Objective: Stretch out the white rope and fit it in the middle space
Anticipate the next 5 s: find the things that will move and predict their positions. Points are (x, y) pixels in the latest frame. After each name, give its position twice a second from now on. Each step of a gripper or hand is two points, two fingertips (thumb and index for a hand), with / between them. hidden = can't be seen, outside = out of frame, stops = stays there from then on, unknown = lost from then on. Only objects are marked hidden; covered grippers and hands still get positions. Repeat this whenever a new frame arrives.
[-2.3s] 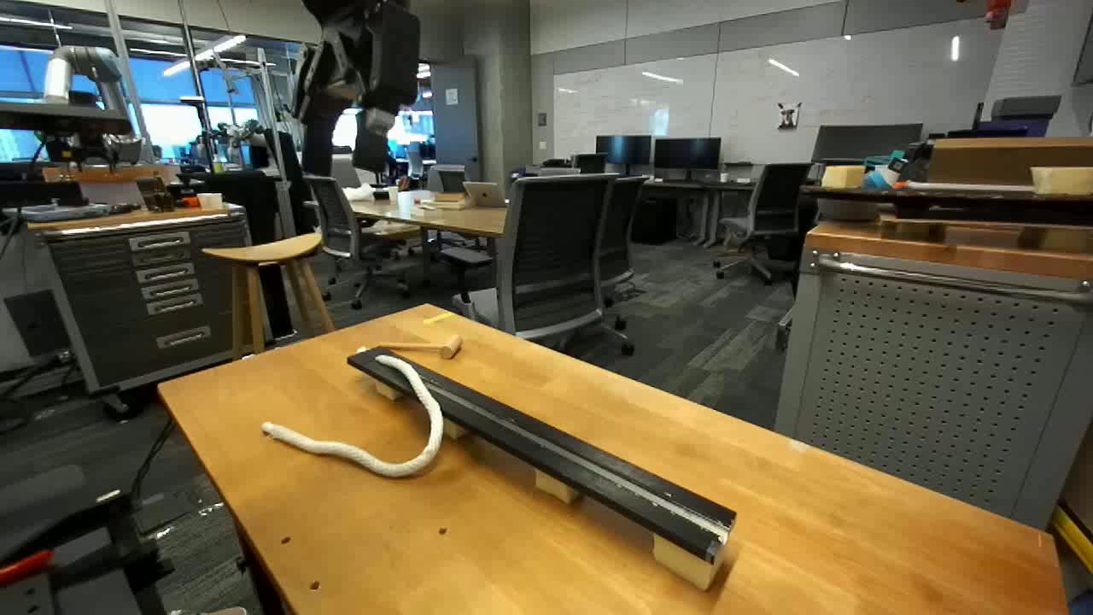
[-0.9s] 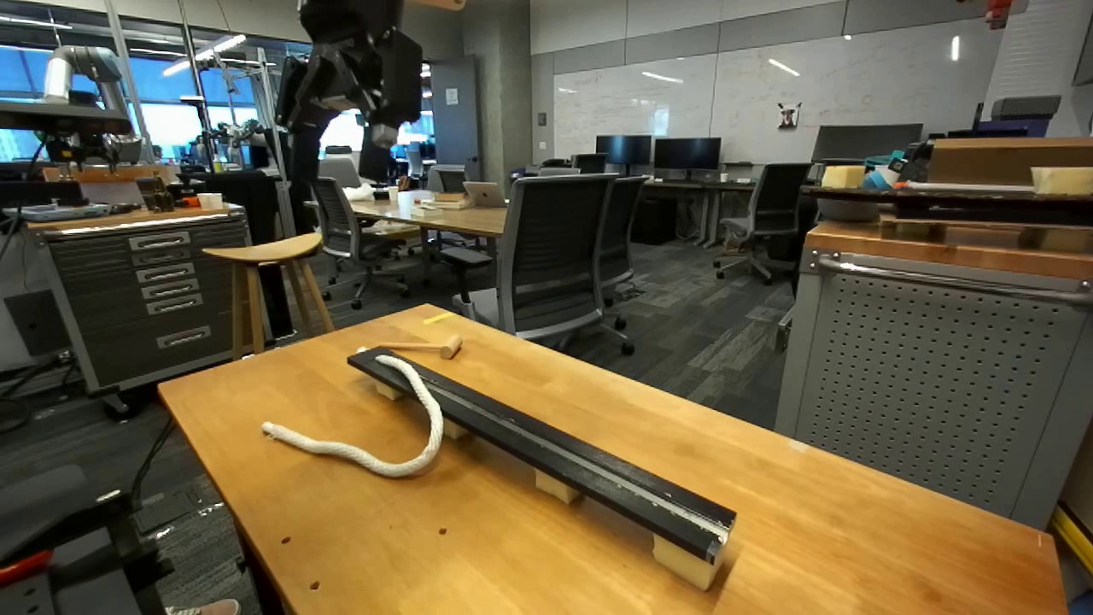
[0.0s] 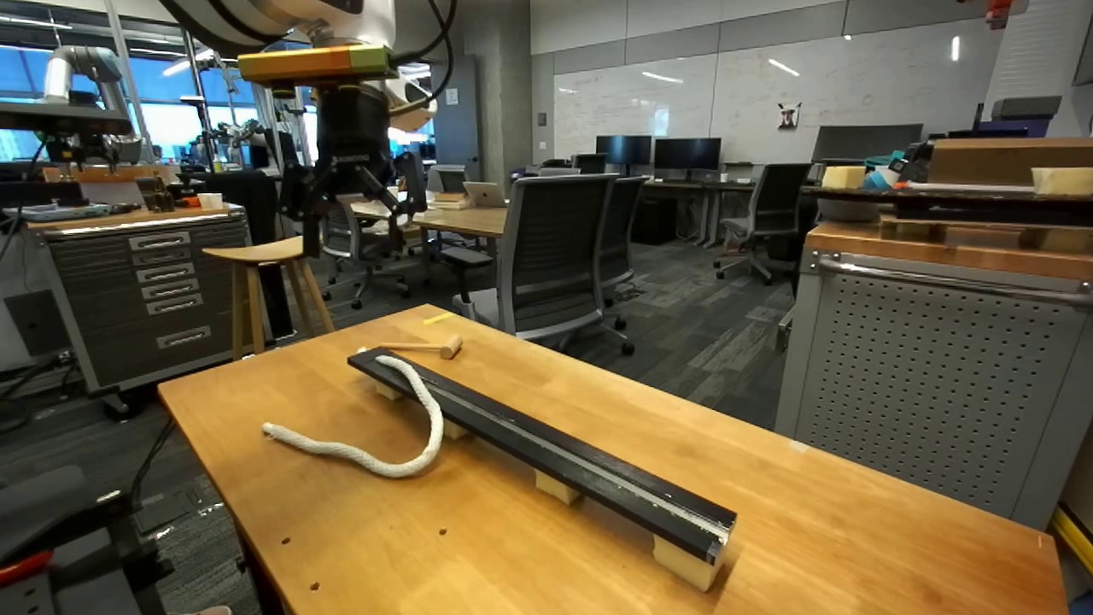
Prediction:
gripper: (393, 252)/(314, 257) (392, 255)/(314, 260) (411, 265)/(333, 274) (385, 295)/(321, 307) (343, 322)/(287, 336) (323, 353)/(273, 370) (308, 382)/(252, 399) (295, 405)/(237, 421) (295, 421)/(233, 434) (296, 429)/(243, 437) (285, 433)/(268, 435)

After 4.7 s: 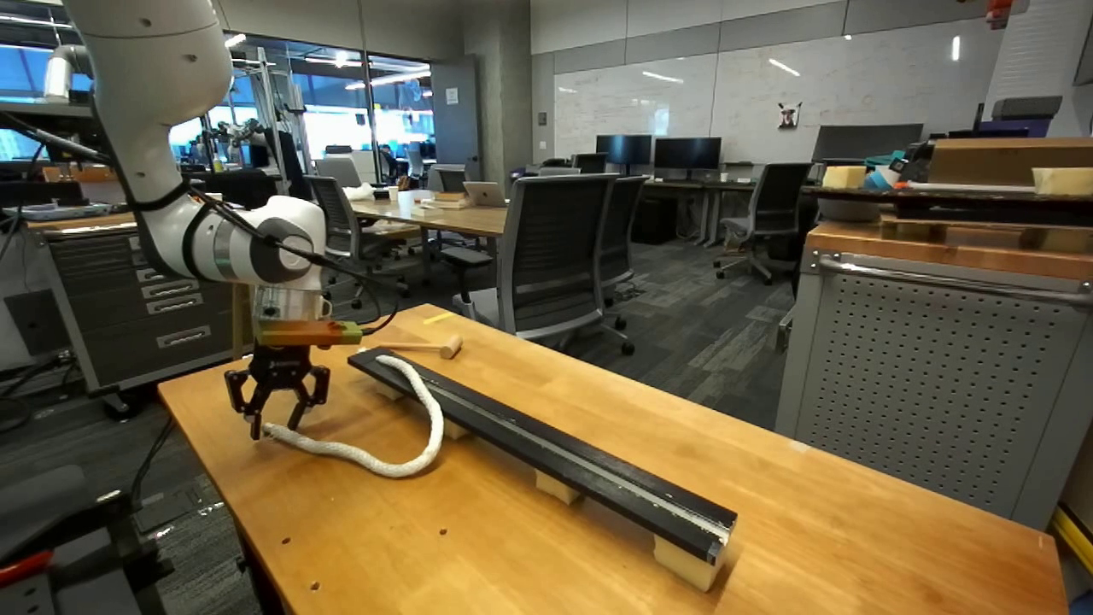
white rope: (389, 437) (389, 441) (394, 442) (406, 433) (419, 420) (433, 401) (440, 389) (447, 385) (452, 389) (461, 399) (466, 402)
human hand: outside outside outside outside outside outside outside outside (10, 430)/(38, 444) (6, 414)/(23, 424) outside
gripper: (293, 431)/(256, 436) (281, 434)/(271, 435) (290, 422)/(280, 424) (329, 392)/(319, 393) (360, 382)/(350, 383) (405, 357)/(393, 358) (444, 324)/(431, 326) (469, 308)/(457, 310) (496, 318)/(486, 319) (534, 351)/(526, 351) (552, 352)/(545, 351)

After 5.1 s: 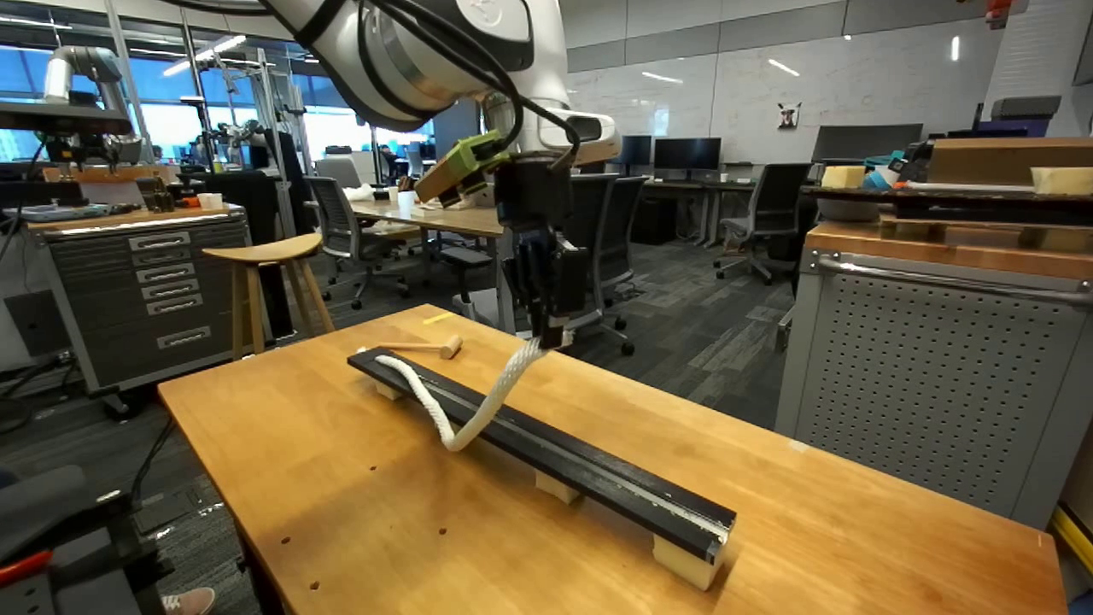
white rope: (466, 401) (466, 416) (483, 424) (498, 427) (512, 430) (519, 424) (527, 418) (530, 422) (527, 438) stops
human hand: outside outside outside outside (8, 410)/(35, 417) (6, 426)/(29, 434) (4, 441)/(24, 451) (3, 455)/(20, 464) (2, 467)/(20, 474) (5, 471)/(35, 475) (6, 469)/(38, 472)
gripper: (552, 352)/(545, 351) (546, 373)/(541, 371) (585, 403)/(581, 398) (628, 405)/(625, 400) (638, 423)/(635, 418) (653, 460)/(652, 455) (681, 454)/(682, 448) (672, 456)/(674, 451) (665, 491)/(668, 486) (676, 509)/(680, 504) (676, 500)/(681, 496)

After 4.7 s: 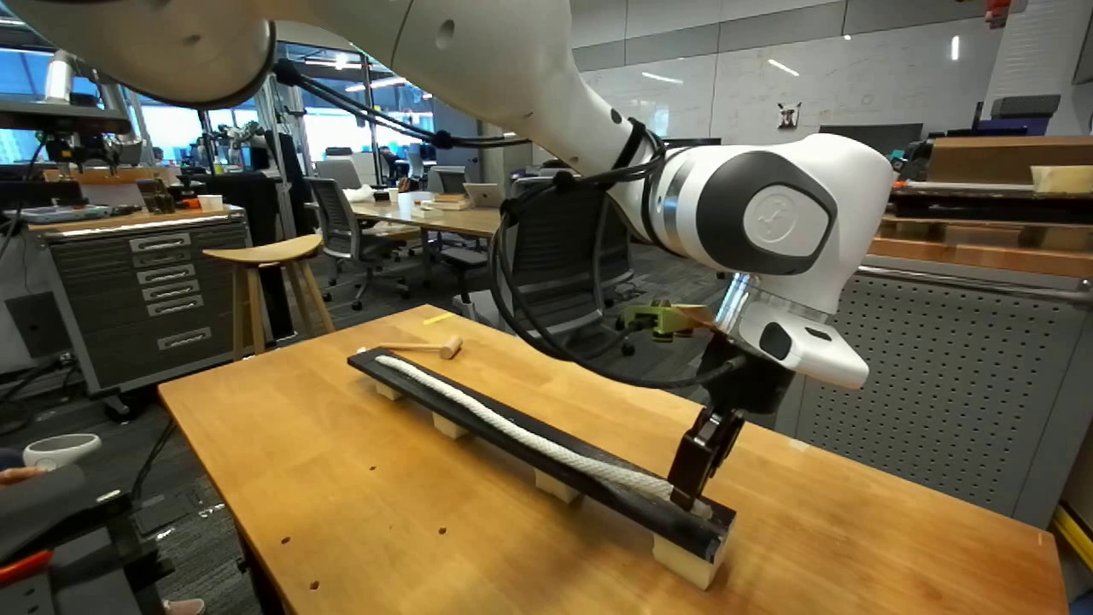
human hand: (9, 468)/(46, 470) (4, 470)/(32, 475) (2, 473)/(15, 478) outside outside outside outside outside outside outside outside
gripper: (678, 510)/(682, 505) (676, 500)/(680, 496) (679, 507)/(685, 503) (685, 508)/(690, 504) (685, 507)/(691, 503) (682, 513)/(687, 509) (683, 519)/(689, 516) (695, 517)/(702, 513) (698, 522)/(720, 509) (706, 519)/(744, 492) (714, 477)/(729, 449)

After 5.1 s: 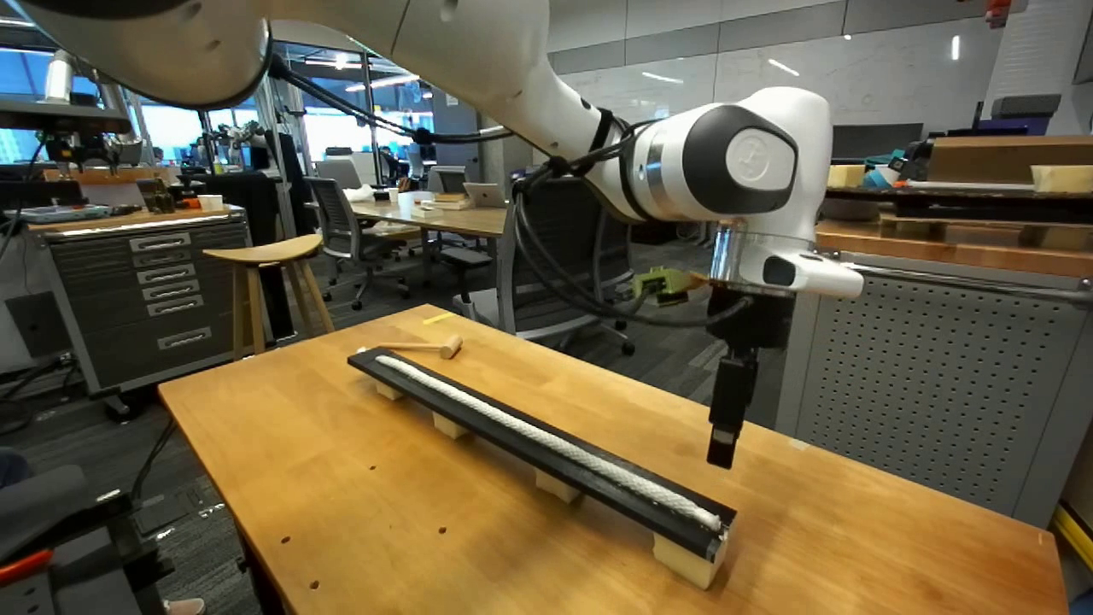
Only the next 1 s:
gripper: (719, 466)/(728, 438) (758, 377)/(728, 358) (758, 362)/(717, 348)

